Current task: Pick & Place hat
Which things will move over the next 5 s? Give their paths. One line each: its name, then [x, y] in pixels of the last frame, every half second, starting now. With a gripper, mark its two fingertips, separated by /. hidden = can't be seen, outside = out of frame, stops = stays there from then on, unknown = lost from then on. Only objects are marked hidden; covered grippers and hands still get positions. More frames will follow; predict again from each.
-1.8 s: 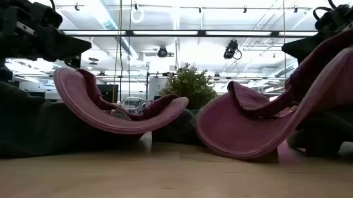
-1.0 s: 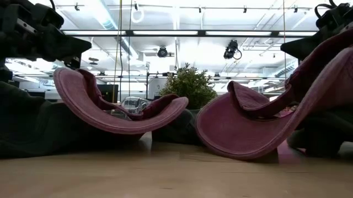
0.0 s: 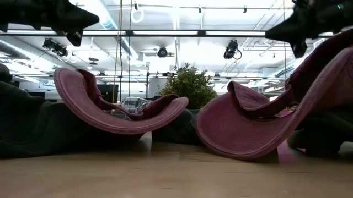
pink baseball cap: [118, 107] [118, 107] [118, 107] [118, 107] [118, 107] [113, 98] [111, 67] [117, 29] [121, 36] [108, 49] [96, 67]
robot's left gripper: [100, 22]/[99, 20] [106, 59]/[103, 52] [95, 88]/[80, 82] [89, 101]/[67, 97] [96, 95]/[75, 92] [90, 88]/[89, 88] [120, 16]/[120, 16] outside [121, 9]/[121, 9] [109, 26]/[109, 26] [99, 47]/[99, 47]
robot's right gripper: [264, 34]/[264, 37] [254, 33]/[254, 44] [254, 43]/[254, 57] [256, 42]/[255, 57] [257, 41]/[255, 57] [259, 39]/[256, 56] stops

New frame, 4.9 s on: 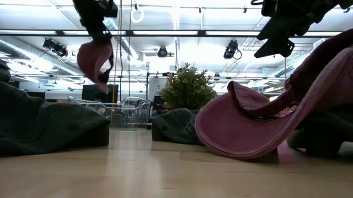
pink baseball cap: [95, 63] [97, 84] [97, 96] [104, 100] [107, 105] [114, 107] stops
robot's left gripper: [101, 42]/[101, 42] [101, 62]/[101, 62] [105, 72]/[105, 72] [113, 84]/[113, 84] [119, 96]/[119, 96] [128, 102]/[128, 102] [130, 99]/[128, 102] [133, 79]/[130, 90] [124, 69]/[125, 82] [125, 70]/[131, 73] [123, 79]/[129, 78]

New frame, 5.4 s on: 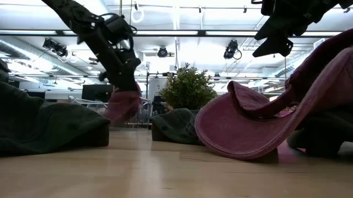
dark green baseball cap: [40, 123] [40, 123] [40, 123] [40, 123] [40, 123] [40, 123] [40, 123] [38, 123] [35, 124] [32, 124] [30, 124]
robot's left gripper: [131, 93]/[137, 92] [135, 98]/[138, 97] [131, 75]/[135, 74] [127, 57]/[125, 52] [123, 55]/[119, 49] [106, 61]/[99, 52] [60, 65]/[35, 55] [45, 102]/[15, 102] [46, 82]/[17, 75] [38, 55]/outside [33, 54]/outside
robot's right gripper: [255, 39]/[254, 55] [255, 39]/[254, 55] [271, 54]/[273, 71] [351, 77]/[341, 100] outside outside outside outside stops

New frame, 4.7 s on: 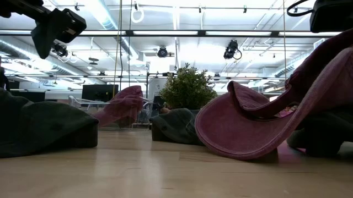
dark green baseball cap: [30, 124] [30, 124] [30, 124] [30, 124] [30, 124] [30, 124] [34, 124] [44, 124] [50, 124] [77, 72] [120, 16]
robot's left gripper: [43, 56]/outside [24, 51]/outside [28, 54]/outside [27, 56]/outside [25, 68]/outside [24, 74]/outside [15, 107]/outside [36, 110]/outside [18, 129]/[15, 129] [64, 82]/[64, 82] [126, 4]/[126, 4]
robot's right gripper: outside outside outside outside outside outside outside outside outside/[350, 64] [351, 21]/[341, 39] outside/[270, 1]

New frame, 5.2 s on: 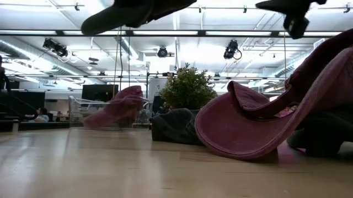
dark green baseball cap: [138, 2] [148, 0] [154, 1] [163, 3] [173, 5] [184, 8] [234, 13] [260, 37] [264, 59] [264, 77] [266, 94]
robot's left gripper: [134, 3]/[134, 3] outside outside outside outside [151, 0]/[148, 3] [138, 4]/[133, 7] [134, 1]/[128, 3] [133, 2]/[127, 3] stops
robot's right gripper: outside/[254, 7] outside/[222, 9] outside/[205, 13] outside outside outside outside [250, 18]/[250, 18] [248, 41]/[248, 41] [249, 62]/[249, 62] [251, 78]/[251, 78]

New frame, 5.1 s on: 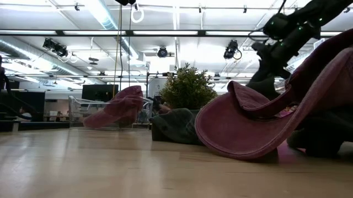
dark green baseball cap: [267, 97] [273, 102] [281, 106] [286, 108] [289, 109] stops
robot's right gripper: [254, 85]/[254, 85] [263, 92]/[263, 92] [275, 99]/[275, 99] [286, 105]/[286, 105] [291, 101]/[291, 101] [288, 106]/[295, 103] [294, 97]/[307, 91] [280, 84]/[290, 87] [292, 101]/[292, 101] [299, 108]/[300, 108] [302, 111]/[303, 111]

